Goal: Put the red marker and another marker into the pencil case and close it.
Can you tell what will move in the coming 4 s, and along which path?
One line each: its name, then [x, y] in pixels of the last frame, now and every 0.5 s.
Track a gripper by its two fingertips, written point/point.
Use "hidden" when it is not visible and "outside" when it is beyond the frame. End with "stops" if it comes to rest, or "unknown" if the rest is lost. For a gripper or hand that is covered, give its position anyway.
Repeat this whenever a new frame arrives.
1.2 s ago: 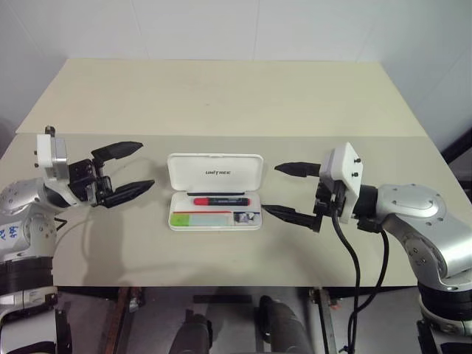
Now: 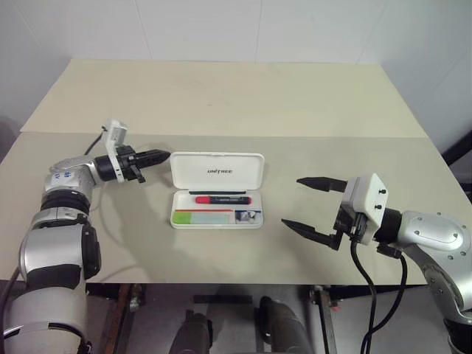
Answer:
white pencil case: [216, 191] [215, 200] [217, 208] stops
left gripper: [169, 153]/[170, 154] [184, 167]/[186, 169] [193, 186]/[193, 188] [199, 198]/[199, 200] [201, 206]/[201, 208] [204, 210]/[203, 212] [208, 208]/[207, 210] [209, 188]/[209, 196] [201, 173]/[203, 194]
right gripper: [296, 181]/[282, 220] [305, 189]/[289, 226] [312, 188]/[296, 225] [329, 193]/[312, 229] [347, 186]/[328, 222] [354, 177]/[333, 215] [347, 174]/[326, 212] [335, 167]/[315, 203] [324, 158]/[308, 193]

